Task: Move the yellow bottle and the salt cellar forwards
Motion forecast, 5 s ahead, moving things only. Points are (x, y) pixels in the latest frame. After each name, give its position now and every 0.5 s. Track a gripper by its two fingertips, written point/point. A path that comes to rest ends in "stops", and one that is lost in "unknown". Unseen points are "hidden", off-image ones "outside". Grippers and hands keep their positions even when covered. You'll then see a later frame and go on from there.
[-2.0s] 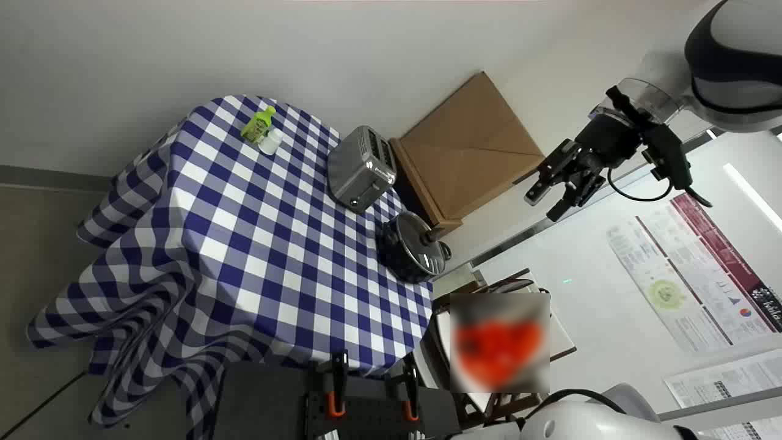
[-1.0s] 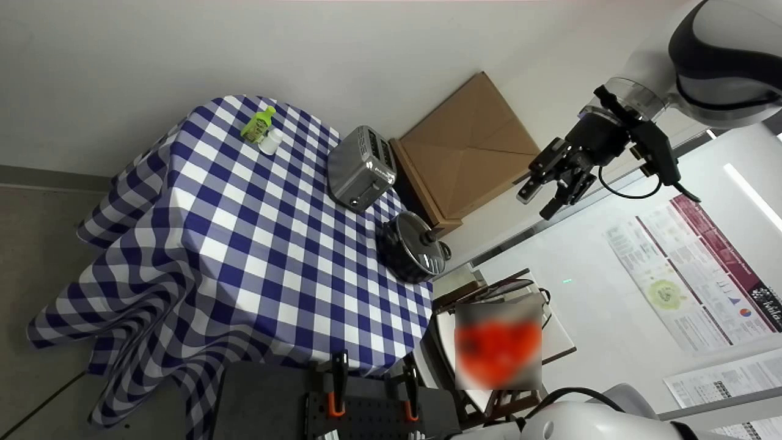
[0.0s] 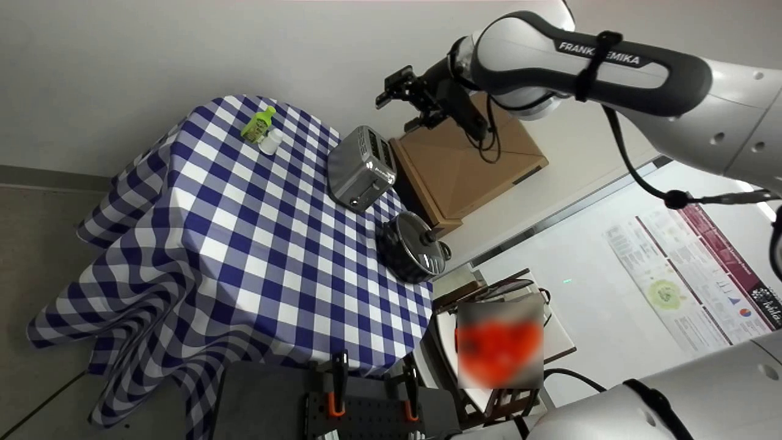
yellow-green bottle: (258, 125) (258, 125) (258, 125) (258, 125) (258, 125) (258, 125) (259, 126) (257, 118) (255, 110) (250, 122) (242, 159)
gripper: (405, 127)/(378, 106) (347, 113)/(316, 96) (312, 115)/(280, 99) (298, 112)/(267, 95) (295, 117)/(264, 99) (289, 120)/(265, 106) (277, 117)/(270, 113) (274, 105)/(266, 99) (287, 87)/(279, 80) (271, 108)/(262, 102) (262, 139)/(252, 135)

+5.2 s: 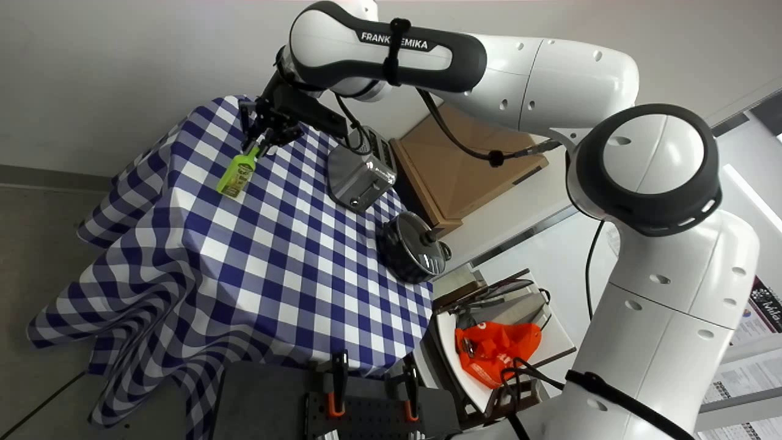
yellow-green bottle: (238, 174) (240, 199) (242, 204) (240, 206) (243, 209) (246, 213) stops
gripper: (258, 156)/(247, 153) (258, 182)/(248, 181) (259, 183)/(248, 182) (258, 188)/(248, 187) (260, 192)/(250, 191) (268, 193)/(248, 192) (280, 191)/(240, 189) (308, 169)/(273, 160) (333, 149)/(303, 135) (318, 150)/(288, 135) (307, 153)/(277, 140)

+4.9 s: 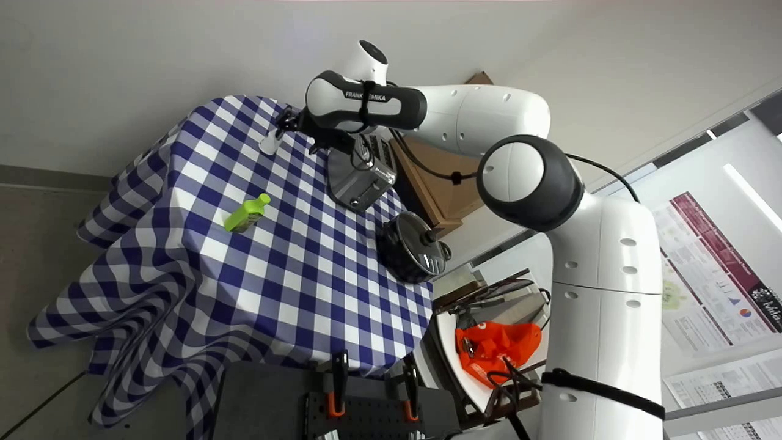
white salt cellar: (271, 142) (271, 142) (271, 142) (269, 140) (263, 133) (255, 126) (252, 124) (278, 155) (300, 184) (296, 196) (291, 209)
gripper: (310, 152)/(280, 138) (297, 149)/(267, 136) (288, 144)/(266, 135) (281, 141)/(266, 135) (276, 129)/(261, 122) (270, 114)/(254, 105) (263, 126)/(245, 117) (299, 158)/(282, 151) (312, 184)/(296, 179) (311, 198)/(295, 193) (312, 210)/(296, 206)

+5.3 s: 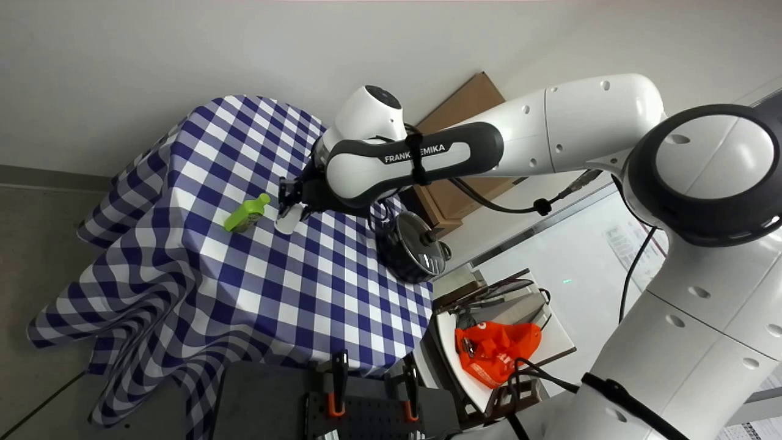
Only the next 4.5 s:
gripper: (300, 217)/(283, 213) (291, 223)/(274, 221) (291, 221)/(274, 220) (301, 218)/(266, 214) (297, 201)/(260, 193) (298, 185)/(261, 175) (297, 164)/(257, 144) (348, 153)/(309, 132) (396, 141)/(363, 115) (428, 150)/(400, 117)

